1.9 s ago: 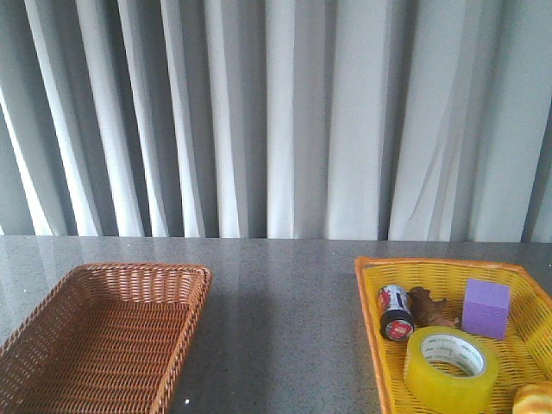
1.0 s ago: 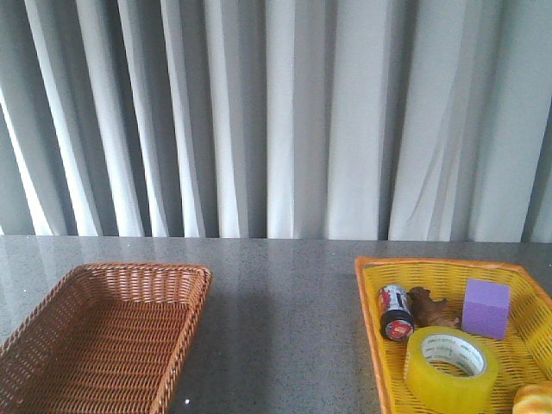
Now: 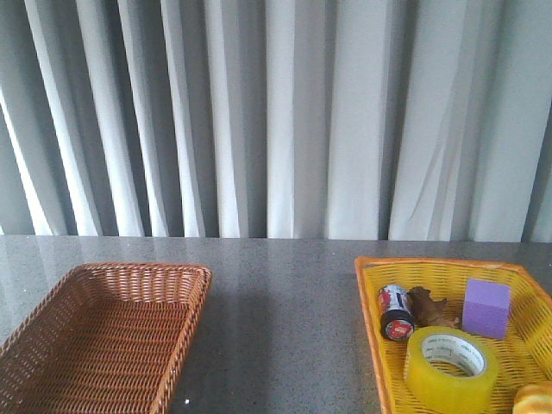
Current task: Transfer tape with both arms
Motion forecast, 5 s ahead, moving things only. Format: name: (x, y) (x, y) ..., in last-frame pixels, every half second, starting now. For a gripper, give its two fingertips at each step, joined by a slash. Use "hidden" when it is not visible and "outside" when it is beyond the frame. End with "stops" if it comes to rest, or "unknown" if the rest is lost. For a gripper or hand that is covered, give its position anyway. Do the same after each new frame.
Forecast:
yellow tape roll: (450, 369) (450, 369) (450, 369) (450, 369) (448, 366) (400, 239) (271, 346) (277, 379) stops
robot's right gripper: outside outside (480, 284)/(523, 279) (466, 356)/(505, 352) (472, 351)/(484, 350) (422, 225)/(433, 225) (288, 314)/(296, 309) (294, 356)/(304, 349) (291, 302)/(314, 290) (428, 162)/(429, 162) outside

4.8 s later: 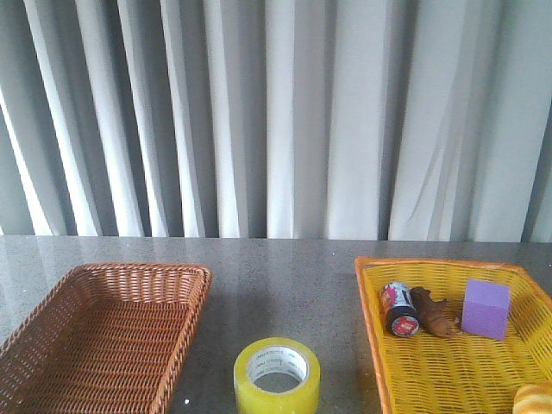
yellow tape roll: (277, 379) (277, 379) (277, 379) (277, 379) (277, 379) (277, 379) (269, 373) (173, 267) (134, 292) (111, 353) (120, 351)
robot's left gripper: outside outside (99, 252)/(125, 263) (218, 261)/(239, 283) (263, 315)/(280, 338) (253, 348)/(270, 372) (259, 350)/(267, 361) (190, 234)/(199, 242) (75, 287)/(86, 291) (89, 344)/(100, 346) (99, 342)/(111, 344)

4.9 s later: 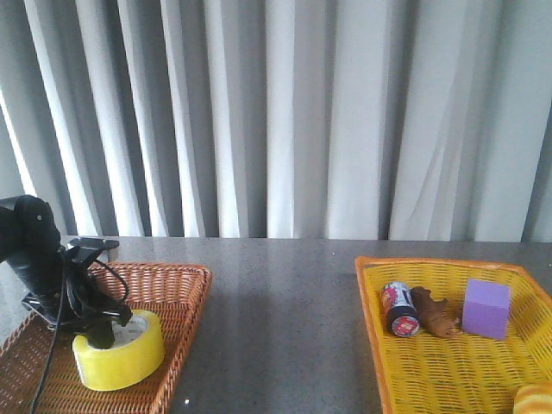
robot's left gripper: (98, 343)/(109, 345) (95, 336)/(116, 339) (54, 223)/(74, 226) outside outside outside outside outside outside stops

